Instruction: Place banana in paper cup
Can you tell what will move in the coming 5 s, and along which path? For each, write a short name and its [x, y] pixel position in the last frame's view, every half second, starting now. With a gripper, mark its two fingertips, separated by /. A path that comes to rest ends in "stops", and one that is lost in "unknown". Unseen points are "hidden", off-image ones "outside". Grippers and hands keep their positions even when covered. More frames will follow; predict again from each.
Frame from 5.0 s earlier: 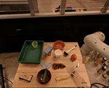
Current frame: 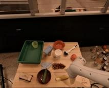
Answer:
pale yellow banana: [62, 78] [62, 78] [62, 78] [62, 78] [62, 78] [62, 78] [62, 78] [63, 77] [63, 76] [63, 76] [63, 75]
robot's right gripper: [72, 84]/[66, 71] [70, 85]/[64, 72] [69, 86]/[63, 73] [67, 87]/[62, 74] [66, 87]/[61, 74] [67, 87]/[62, 74] [66, 85]/[62, 75] [64, 81]/[63, 78] [64, 79]/[64, 78] [64, 77]/[64, 76] [64, 74]/[63, 74]

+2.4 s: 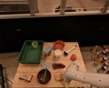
pale yellow banana: [62, 78] [62, 78] [63, 77] [63, 77] [63, 76] [63, 75] [63, 73] [62, 70] [61, 67] [60, 65] [60, 62]
robot's right gripper: [67, 87]/[62, 74] [67, 87]/[62, 74] [64, 82]/[62, 77] [64, 79]/[63, 79] [64, 77]/[64, 76] [64, 75]/[64, 74] [64, 71]/[63, 71] [63, 69]/[63, 68] [64, 68]/[61, 62] [63, 63]/[62, 61] [62, 59]/[61, 58]

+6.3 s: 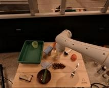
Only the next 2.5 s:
pale yellow banana: [58, 54] [56, 54] [55, 54] [57, 53] [58, 51] [58, 51]
robot's right gripper: [58, 54]/[58, 53] [57, 54]/[56, 53] [56, 54]/[55, 53] [58, 53]/[57, 52] [59, 53]/[57, 50] [61, 54]/[56, 46]

